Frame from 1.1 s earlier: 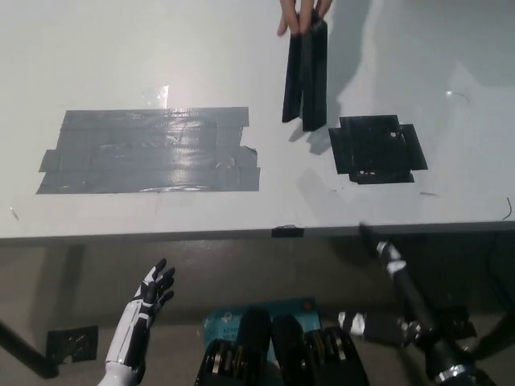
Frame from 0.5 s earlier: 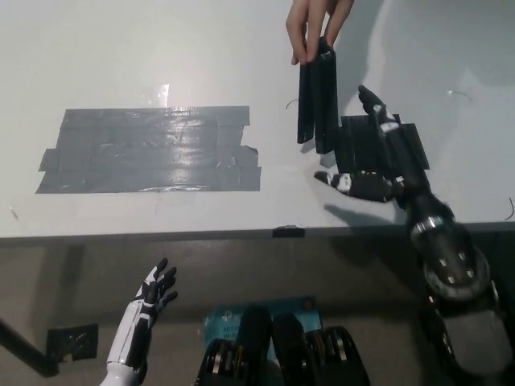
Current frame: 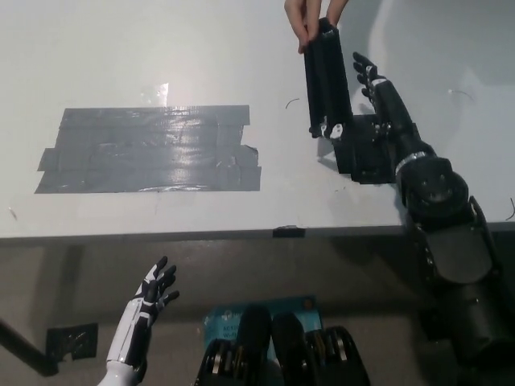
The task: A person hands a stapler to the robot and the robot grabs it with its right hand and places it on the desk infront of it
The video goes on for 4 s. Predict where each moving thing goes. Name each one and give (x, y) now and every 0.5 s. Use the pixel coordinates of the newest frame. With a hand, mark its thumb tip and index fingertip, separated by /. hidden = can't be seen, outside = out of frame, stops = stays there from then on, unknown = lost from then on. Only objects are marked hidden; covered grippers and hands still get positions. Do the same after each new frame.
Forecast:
black stapler: (328, 79) (332, 88) (326, 103) (328, 104) (323, 122) (310, 160) (319, 171) stops
left white and black robot hand: (154, 281)/(165, 257) (154, 278)/(166, 253) (154, 272)/(166, 248) (154, 269)/(165, 245) (155, 266)/(166, 242) (158, 263)/(168, 239) (161, 258)/(169, 234) stops
right black robot hand: (311, 130)/(355, 54) (300, 113)/(344, 41) (304, 138)/(307, 119) (309, 125)/(315, 94) (310, 126)/(312, 80) (297, 165)/(285, 119) (307, 183)/(300, 129) (311, 143)/(316, 61) (329, 141)/(332, 30)
human hand: (332, 25)/(312, 39) (333, 35)/(316, 50) (326, 55)/(311, 69) (332, 42)/(306, 62) (338, 23)/(302, 55) outside outside outside outside

